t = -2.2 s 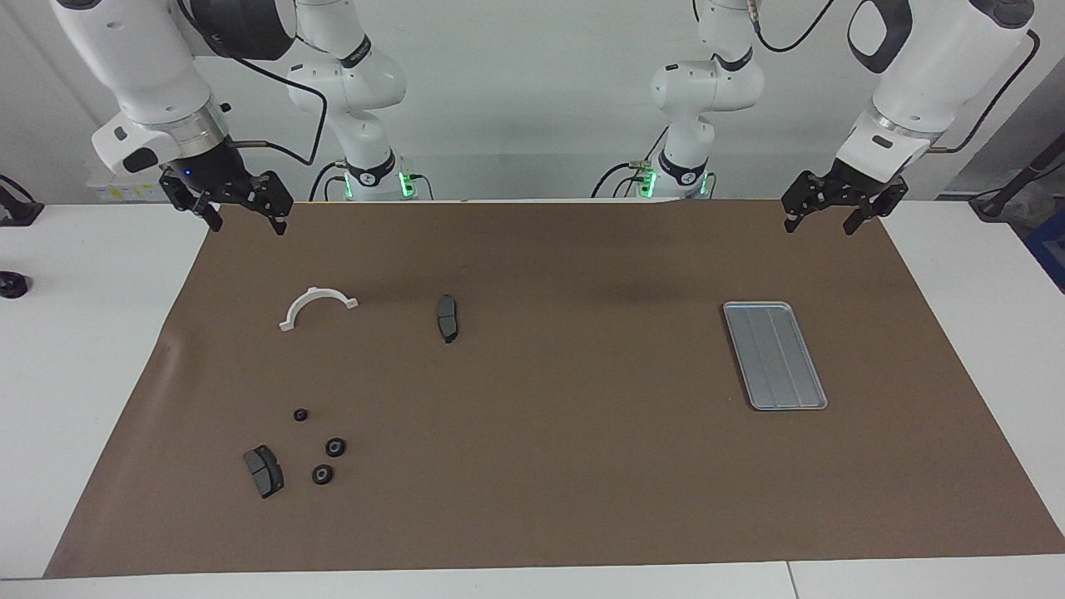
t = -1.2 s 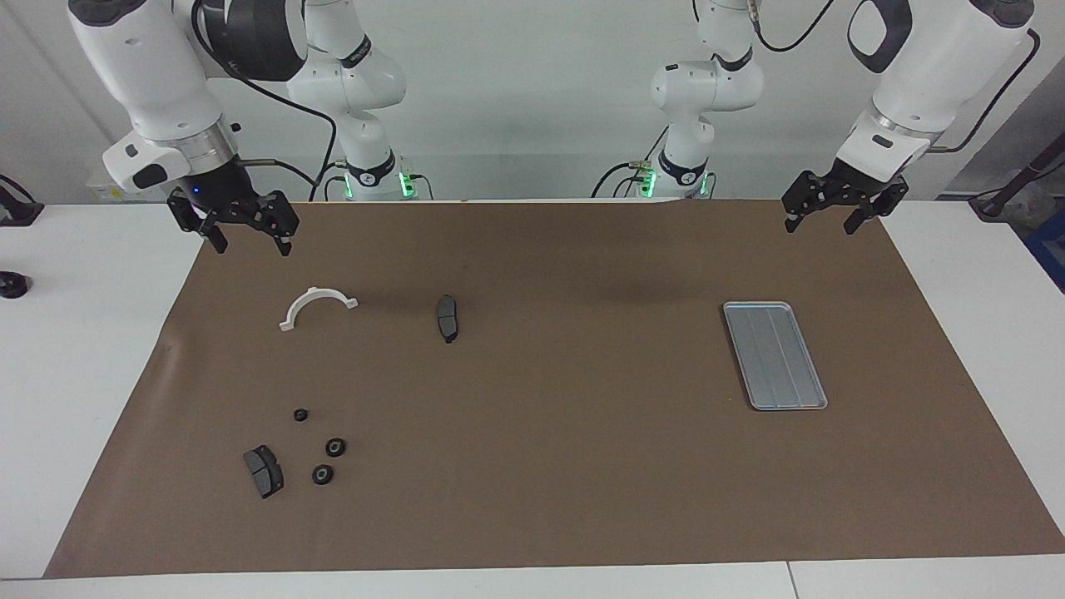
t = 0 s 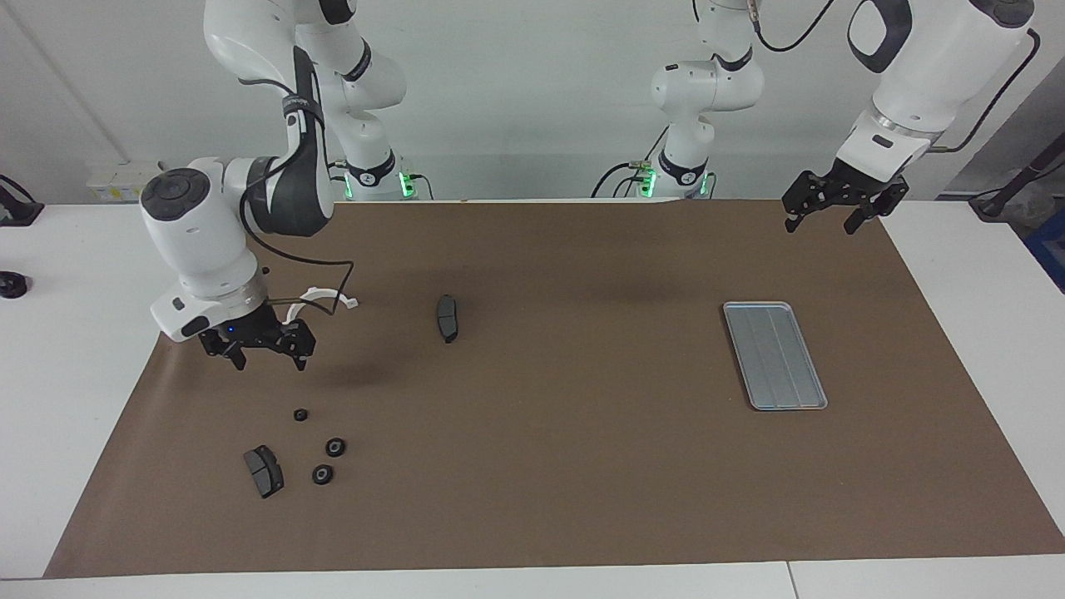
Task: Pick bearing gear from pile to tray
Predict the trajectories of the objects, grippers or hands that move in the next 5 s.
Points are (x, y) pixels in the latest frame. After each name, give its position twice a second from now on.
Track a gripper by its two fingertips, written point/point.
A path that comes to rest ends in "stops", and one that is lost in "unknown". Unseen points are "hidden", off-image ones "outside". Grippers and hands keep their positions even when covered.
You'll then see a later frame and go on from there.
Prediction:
small black bearing gear: (301, 414) (301, 414) (301, 414) (301, 414) (301, 414) (301, 414) (301, 414) (300, 414) (325, 413) (415, 397) (516, 363)
robot's right gripper: (244, 366)/(300, 366) (244, 395)/(298, 395) (258, 411)/(307, 411) (271, 411)/(311, 410) (280, 412)/(311, 411) (286, 411)/(310, 411) (289, 411)/(308, 411) (292, 411)/(305, 411) (314, 411)/(327, 410) (407, 397)/(420, 395) (514, 365)/(525, 360)

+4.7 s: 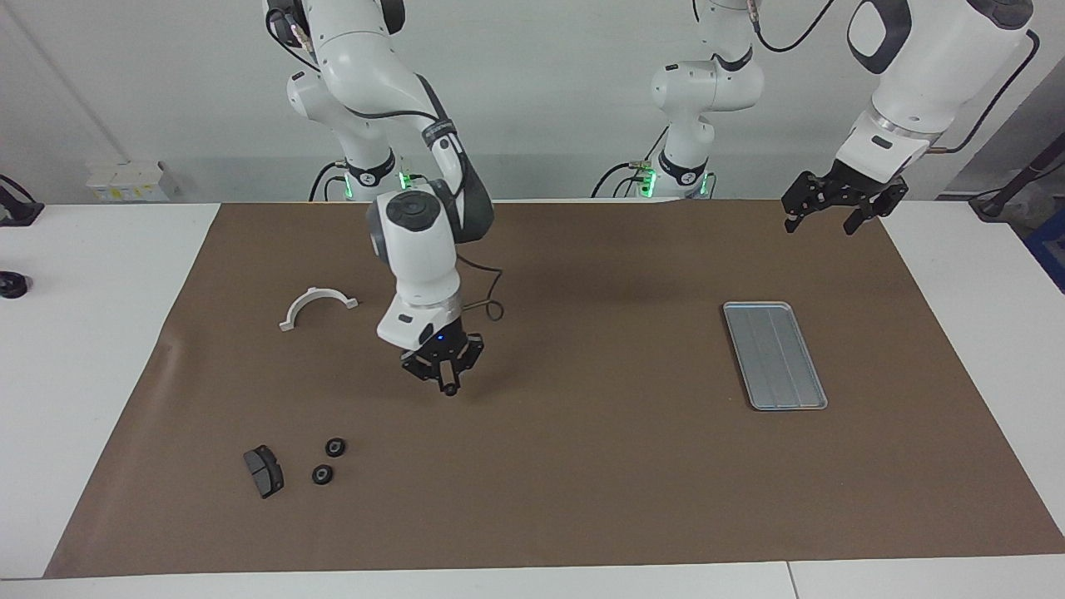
small black bearing gear: (451, 389) (541, 354) (574, 350) (594, 369) stops
robot's left gripper: (793, 227)/(848, 228) (792, 228)/(847, 229) (791, 228)/(846, 229) (790, 231)/(845, 232) (777, 259)/(826, 253) (680, 310)/(722, 297) (613, 351)/(649, 331) (580, 374)/(613, 354) (586, 377)/(608, 364) (585, 380)/(604, 368) (592, 378)/(601, 373)
robot's right gripper: (446, 388)/(458, 384) (535, 354)/(547, 350) (565, 351)/(577, 345) (564, 349)/(595, 334) (551, 349)/(588, 334) (439, 375)/(487, 368) (390, 389)/(439, 381) (314, 405)/(364, 399) (296, 439)/(342, 435) (303, 460)/(347, 455) (317, 454)/(357, 449)

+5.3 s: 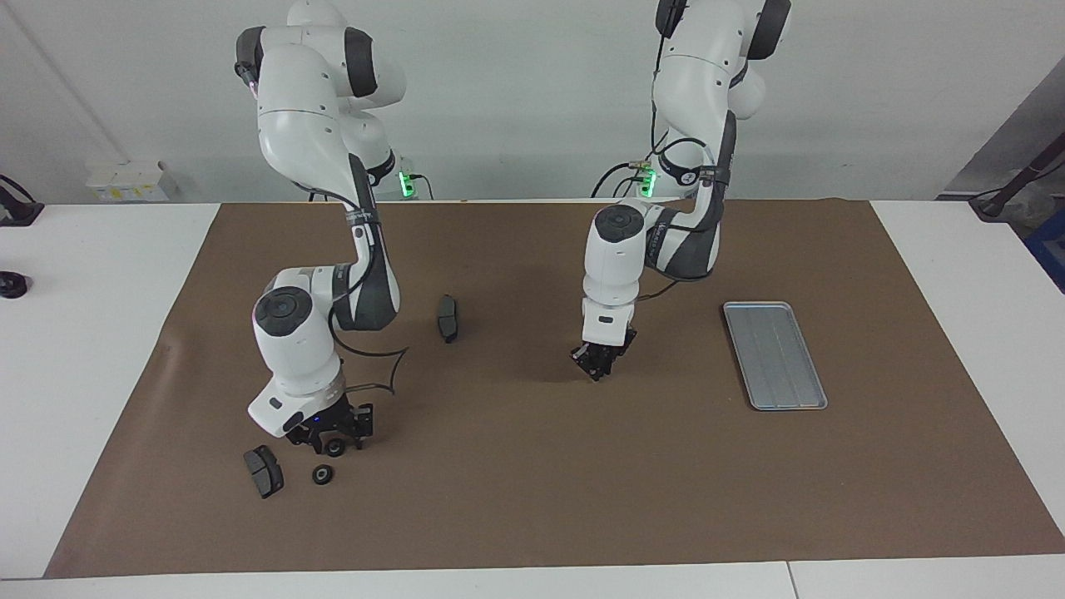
small black bearing gear: (597, 371) (697, 347) (771, 349) (780, 360) stops
black bearing gear: (335, 448) (338, 448) (353, 446) (402, 437) (508, 408) (585, 378) (618, 365) stops
robot's left gripper: (596, 379)/(606, 373) (700, 352)/(710, 347) (785, 353)/(794, 350) (779, 365)/(789, 363) (768, 365)/(805, 356) (776, 321)/(818, 313) (756, 316)/(799, 307) (743, 329)/(784, 318) (646, 352)/(683, 334) (607, 371)/(641, 351) (612, 370)/(635, 356)
robot's right gripper: (320, 450)/(357, 446) (327, 449)/(353, 446) (330, 449)/(350, 446) (393, 441)/(412, 437) (504, 414)/(522, 407) (581, 381)/(598, 373) (615, 353)/(632, 342) (587, 370)/(623, 350) (450, 414)/(497, 404) (316, 437)/(364, 434) (286, 442)/(332, 441)

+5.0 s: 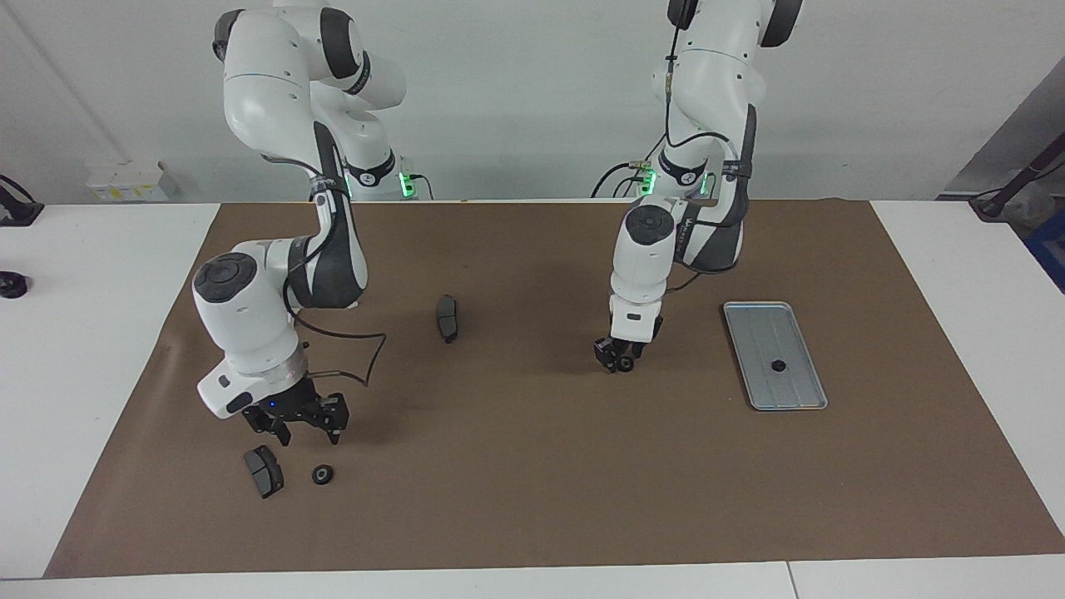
black bearing gear: (624, 363) (624, 363) (630, 362) (688, 355) (786, 337) (793, 329) (784, 330) stops
black bearing gear: (323, 474) (323, 474) (323, 474) (323, 474) (323, 474) (326, 474) (374, 462) (476, 429) (580, 380) (621, 362) (637, 356)
robot's left gripper: (612, 370)/(635, 356) (612, 370)/(634, 357) (618, 368)/(630, 361) (686, 358)/(699, 350) (789, 338)/(804, 332) (785, 331)/(798, 326) (780, 331)/(793, 326) (768, 331)/(805, 320) stops
robot's right gripper: (288, 441)/(334, 440) (279, 463)/(322, 462) (282, 479)/(324, 477) (298, 484)/(339, 481) (308, 479)/(337, 477) (312, 477)/(332, 476) (356, 471)/(376, 468) (475, 436)/(493, 429) (591, 384)/(605, 374) (627, 360)/(638, 349) (621, 363)/(646, 340)

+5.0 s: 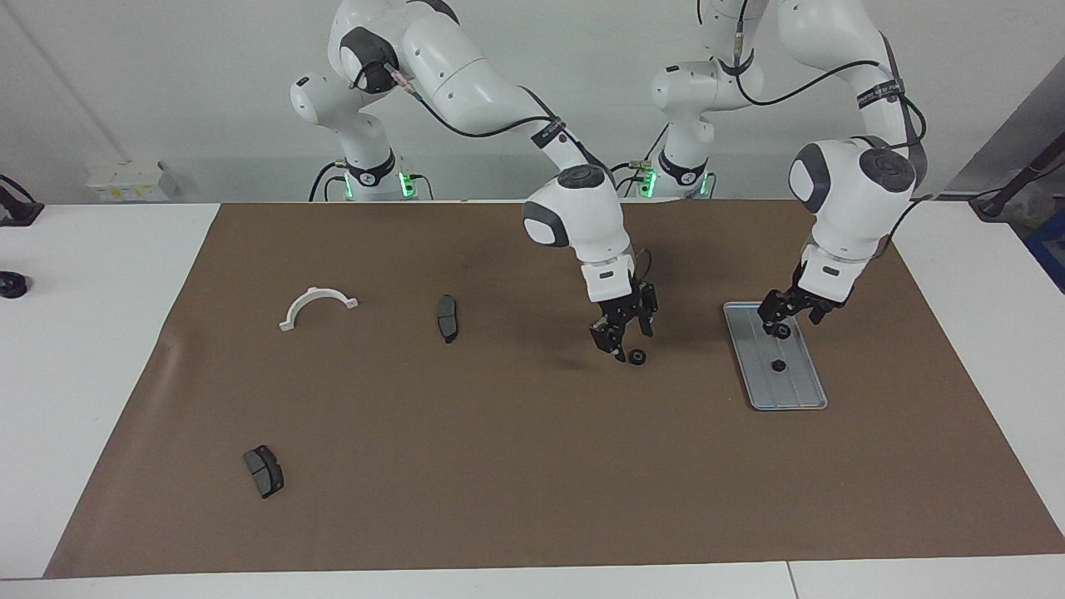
black bearing gear: (637, 356) (637, 356) (637, 356) (637, 356) (637, 356) (642, 362) (698, 352) (758, 337) (757, 334) (747, 333) (747, 333)
robot's left gripper: (771, 331)/(814, 321) (694, 345)/(732, 330) (620, 362)/(652, 340) (618, 364)/(644, 345) (621, 363)/(641, 349) (633, 364)/(645, 356) (694, 352)/(707, 344) (756, 335)/(769, 329) (749, 334)/(763, 329) (743, 334)/(783, 326) (739, 301)/(788, 300)
robot's right gripper: (623, 360)/(647, 338) (553, 392)/(592, 370) (405, 374)/(456, 360) (265, 272)/(319, 265) (228, 241)/(277, 234) (229, 239)/(282, 232) (204, 242)/(265, 242) (220, 250)/(283, 249) stops

